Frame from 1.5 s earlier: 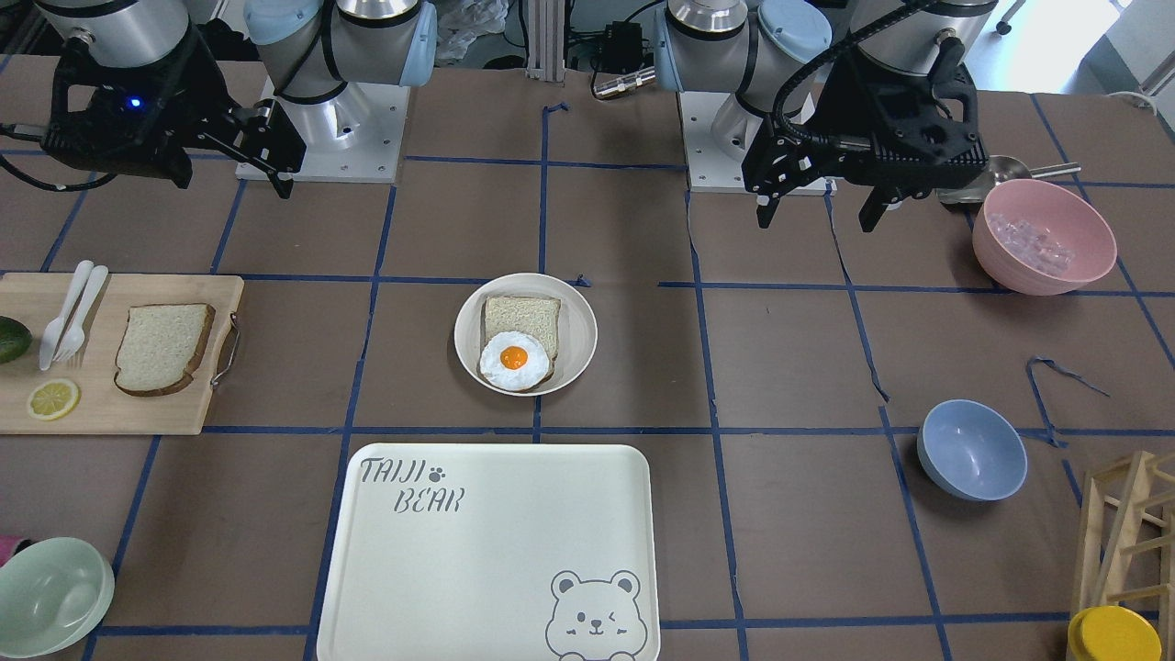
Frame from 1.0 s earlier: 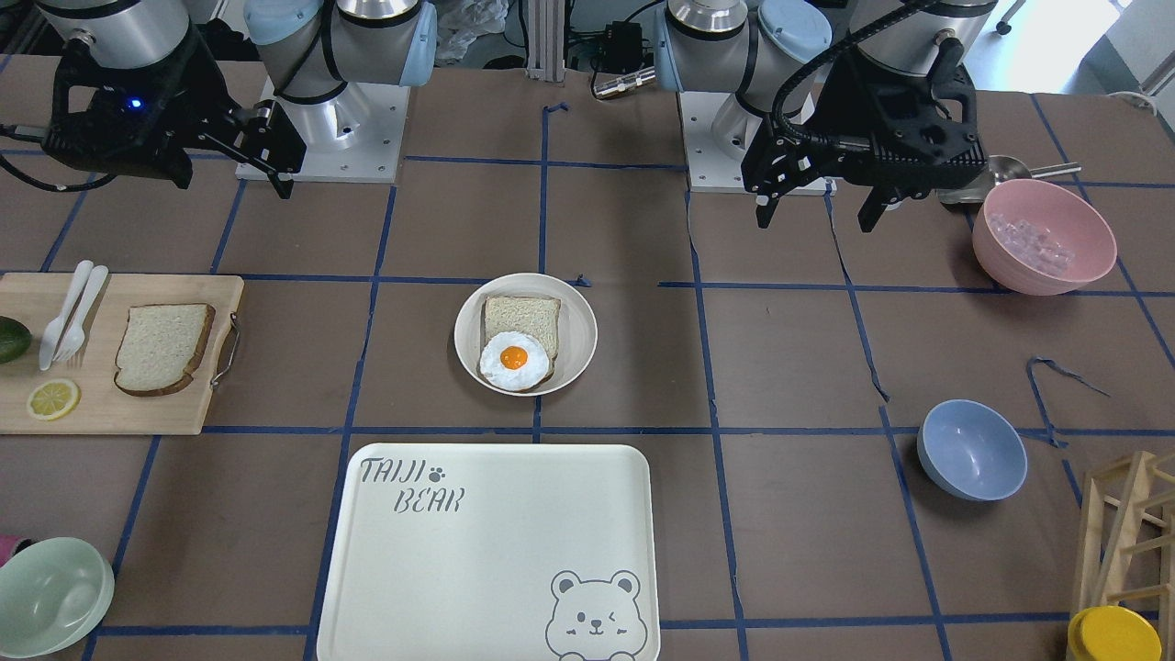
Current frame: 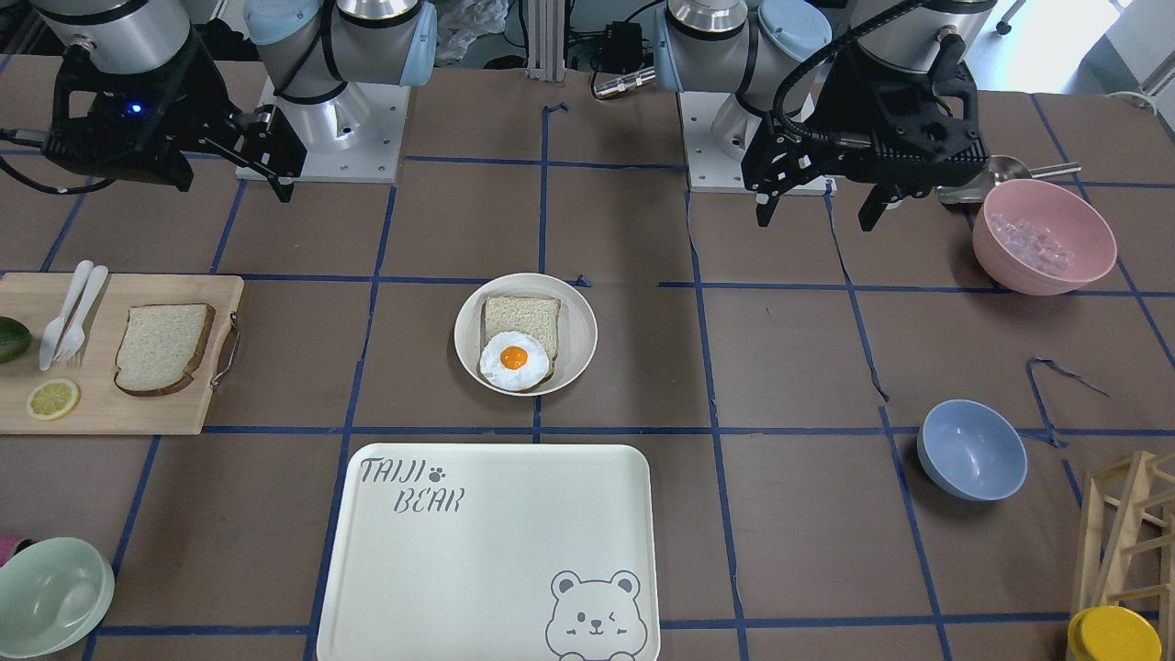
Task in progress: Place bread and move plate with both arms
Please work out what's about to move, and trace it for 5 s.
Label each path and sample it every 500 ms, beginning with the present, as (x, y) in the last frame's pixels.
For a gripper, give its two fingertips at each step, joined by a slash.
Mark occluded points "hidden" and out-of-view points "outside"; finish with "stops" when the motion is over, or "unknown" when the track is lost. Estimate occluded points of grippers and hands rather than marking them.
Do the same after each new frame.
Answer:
robot's right gripper: (285, 194)/(192, 184) (288, 195)/(196, 186) (293, 195)/(200, 186) (293, 195)/(201, 187) (294, 195)/(201, 187) (288, 199)/(195, 193) (233, 220)/(142, 211) (188, 286)/(106, 269) (184, 336)/(112, 316) (188, 372)/(123, 351) (194, 380)/(132, 357)

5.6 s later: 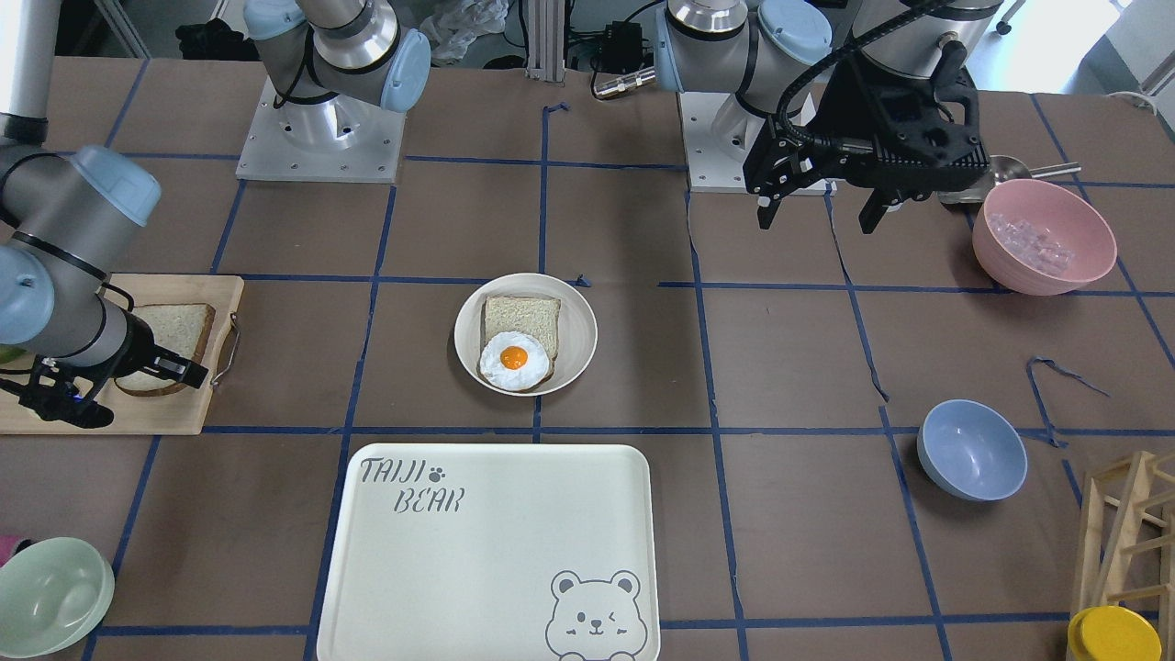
plain bread slice: (163, 347) (164, 347) (165, 347) (164, 346) (162, 346) (187, 344) (305, 338) (424, 333) (477, 313) (495, 321) (507, 333)
robot's right gripper: (196, 378)/(145, 359) (191, 377)/(157, 363) (182, 374)/(170, 370) (166, 375)/(156, 371) (131, 356)/(121, 352) (180, 359)/(168, 356) (340, 351)/(329, 348) (437, 329)/(428, 324) (491, 303)/(483, 299) (497, 303)/(489, 298) (502, 323)/(494, 318)

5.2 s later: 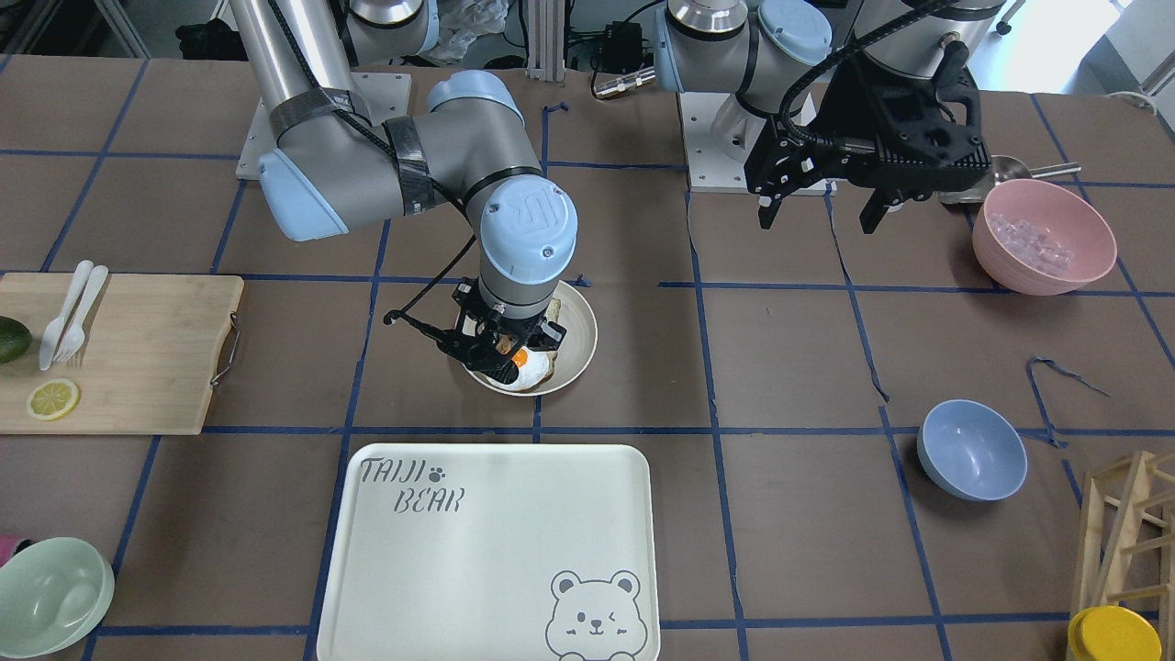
robot's left gripper: (859, 223)/(767, 221) (859, 223)/(767, 221) (859, 223)/(767, 221) (846, 219)/(755, 215) (778, 232)/(695, 224) (692, 291)/(619, 284) (647, 321)/(582, 315) (644, 322)/(582, 322) (626, 326)/(568, 325) stops
robot's right gripper: (510, 336)/(496, 329) (539, 363)/(479, 335) (496, 356)/(423, 330) (399, 318)/(316, 298) (325, 263)/(234, 249) (305, 212)/(210, 204) (301, 198)/(205, 189) (305, 198)/(211, 189) (307, 203)/(214, 195) stops

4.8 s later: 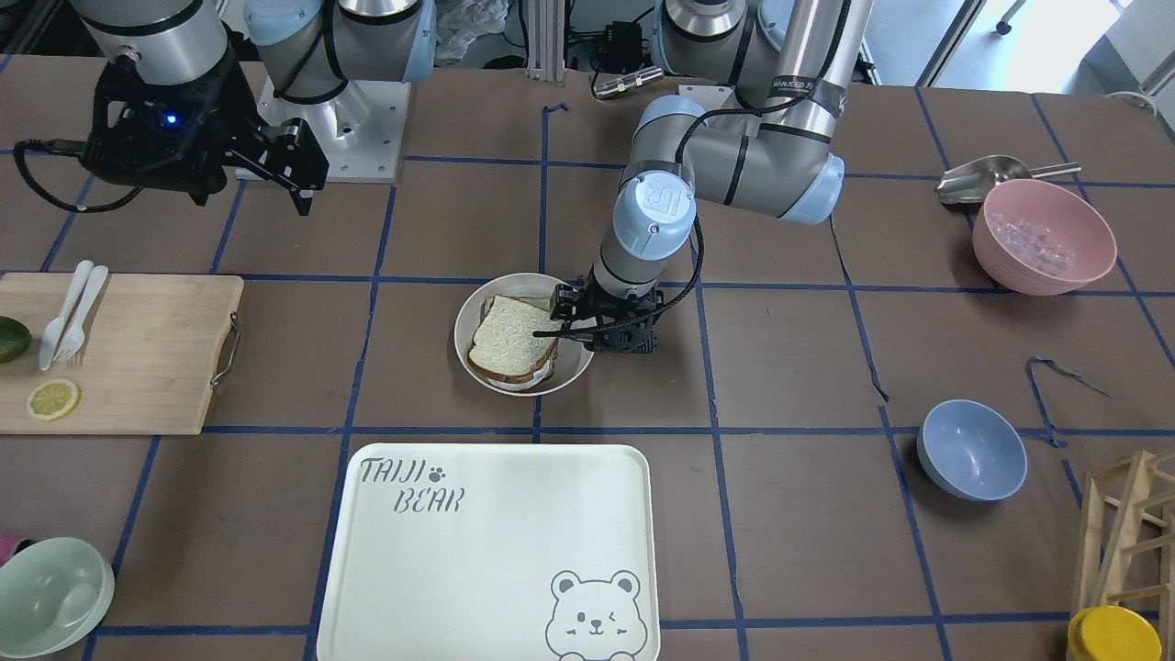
plain bread slice: (514, 340) (514, 340) (514, 340) (514, 340) (506, 345) (498, 351) (501, 390) (523, 484) (525, 521) (516, 531) (507, 541)
round white plate: (525, 334) (525, 334) (525, 334) (525, 334) (519, 340) (513, 347) (516, 386) (535, 479) (535, 515) (525, 524) (515, 532)
egg-topped bread slice: (520, 334) (520, 334) (520, 334) (520, 334) (513, 341) (506, 348) (509, 387) (528, 478) (528, 512) (518, 521) (509, 529)
fried egg: (514, 360) (514, 360) (514, 360) (514, 360) (508, 366) (500, 374) (503, 416) (523, 517) (523, 554) (514, 561) (505, 568)
robot's left gripper: (622, 326)/(569, 324) (622, 325)/(570, 323) (623, 328)/(573, 325) (607, 330)/(576, 328) (579, 330)/(576, 330) (576, 334)/(573, 334) (593, 357)/(591, 356) (624, 446)/(621, 446) (624, 527)/(620, 527) (606, 528)/(603, 528) (596, 522)/(593, 523)

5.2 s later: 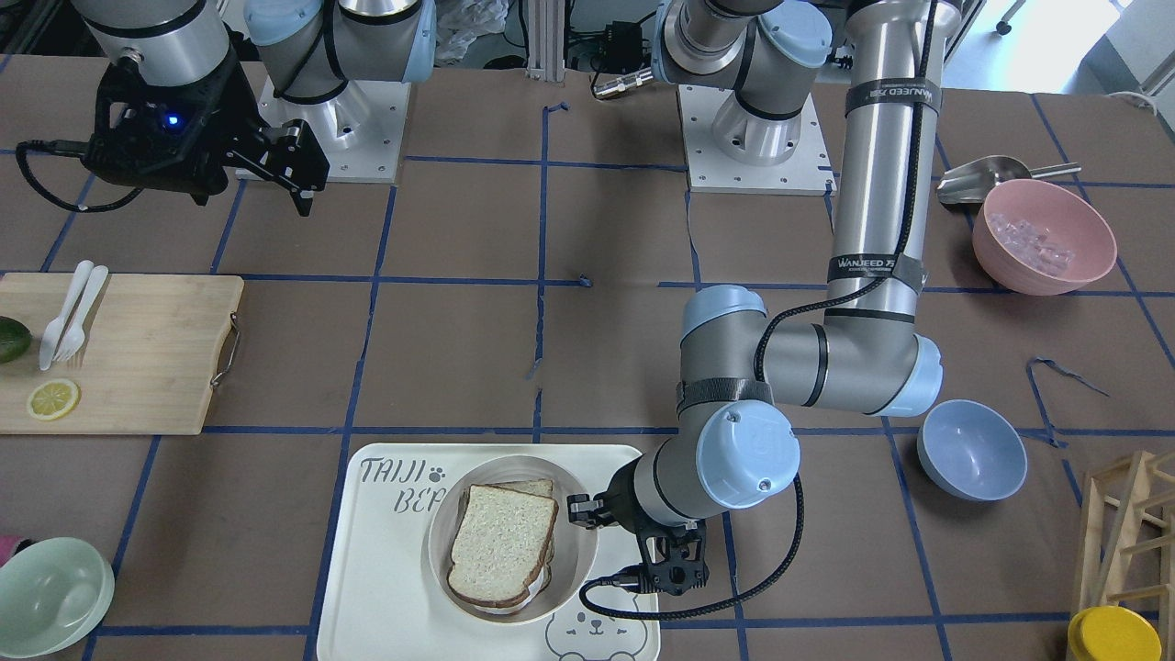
robot's left gripper: (595, 518)/(591, 519) (616, 515)/(580, 517) (720, 451)/(639, 449) (791, 295)/(698, 291) (825, 254)/(733, 248) stops

